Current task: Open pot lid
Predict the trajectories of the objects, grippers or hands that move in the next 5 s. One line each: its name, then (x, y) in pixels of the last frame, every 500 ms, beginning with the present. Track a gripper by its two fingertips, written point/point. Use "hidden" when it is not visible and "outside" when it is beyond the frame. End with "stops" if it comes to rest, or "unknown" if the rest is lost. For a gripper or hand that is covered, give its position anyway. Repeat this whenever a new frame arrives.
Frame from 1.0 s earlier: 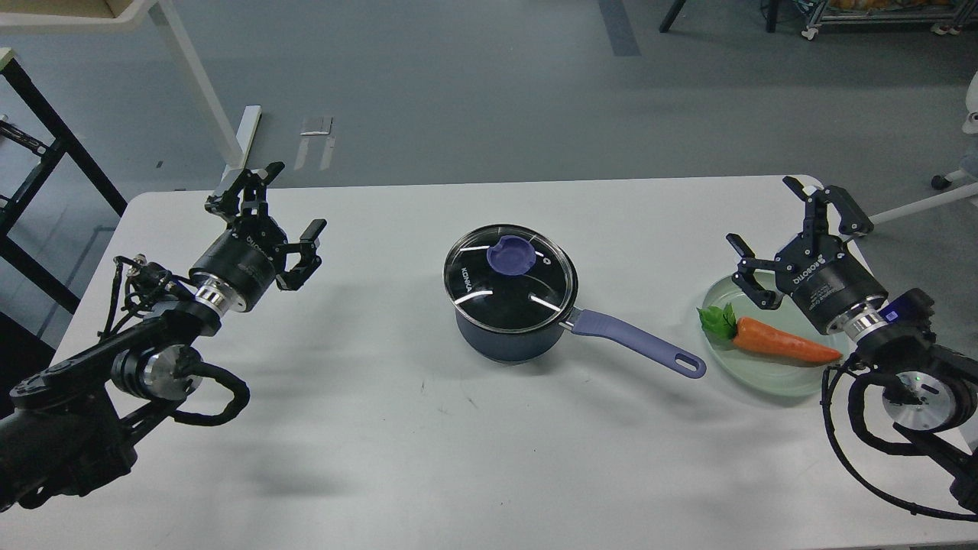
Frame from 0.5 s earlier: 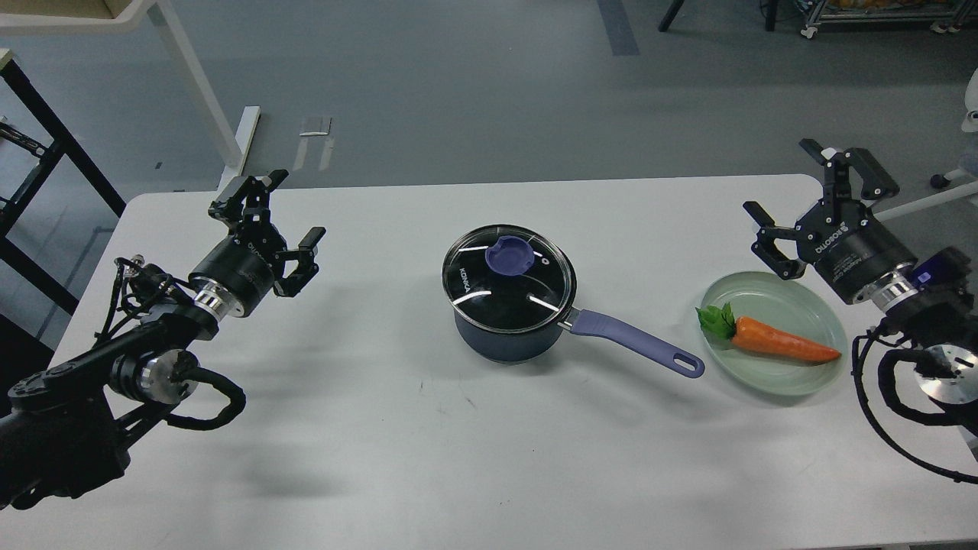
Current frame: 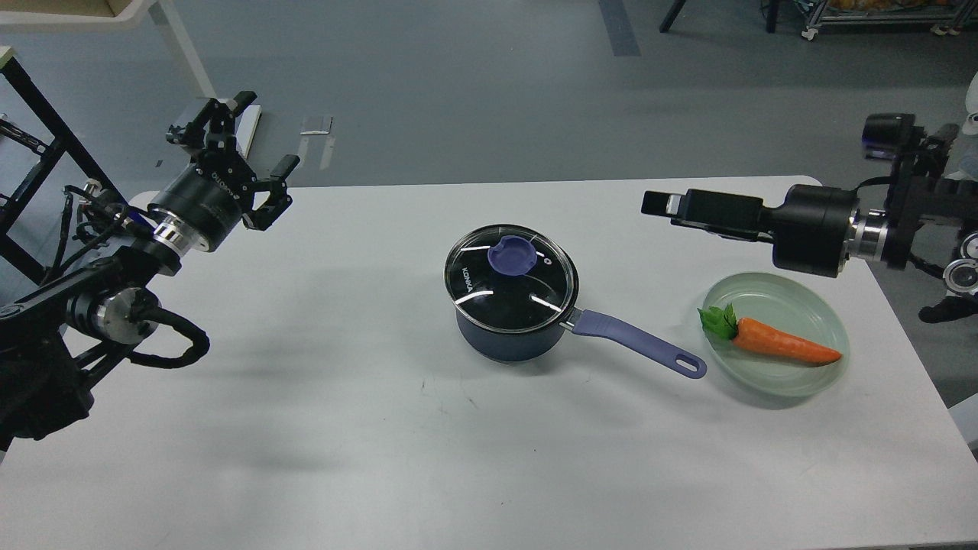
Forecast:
robot's left gripper: (254, 103)/(295, 162) (277, 78)/(318, 140) (288, 72)/(327, 136) (292, 62)/(330, 127) (304, 63)/(339, 128) (490, 181)/(449, 162) (544, 270)/(515, 215) (536, 292)/(509, 238) (532, 290)/(503, 238) (525, 294)/(497, 243) (524, 277)/(513, 259)
robot's right gripper: (654, 171)/(674, 196) (620, 346)/(650, 307) (618, 362)/(639, 334) (624, 350)/(634, 335) (628, 348)/(635, 336) (628, 351)/(636, 339) (622, 355)/(629, 343) stops

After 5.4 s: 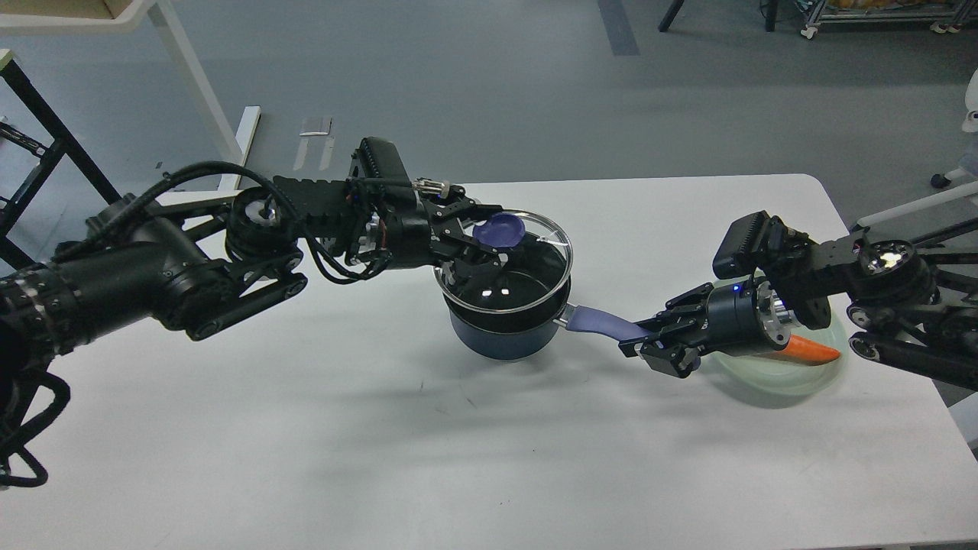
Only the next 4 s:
glass lid with purple knob: (503, 261) (360, 268) (263, 312) (255, 339) (259, 345) stops
robot's left gripper: (519, 247)/(512, 232) (341, 213)/(331, 197) (265, 302)/(254, 287) (265, 330)/(251, 310) (269, 347)/(243, 309) (278, 318)/(237, 280) (281, 174)/(258, 206) (256, 113)/(258, 168) (243, 86)/(264, 147)
robot's right gripper: (619, 349)/(627, 336) (619, 348)/(627, 335) (620, 348)/(628, 335) (619, 349)/(627, 336) (620, 349)/(628, 336) (620, 349)/(629, 335) (619, 363)/(645, 319) (647, 244)/(685, 225) (810, 22)/(784, 95)

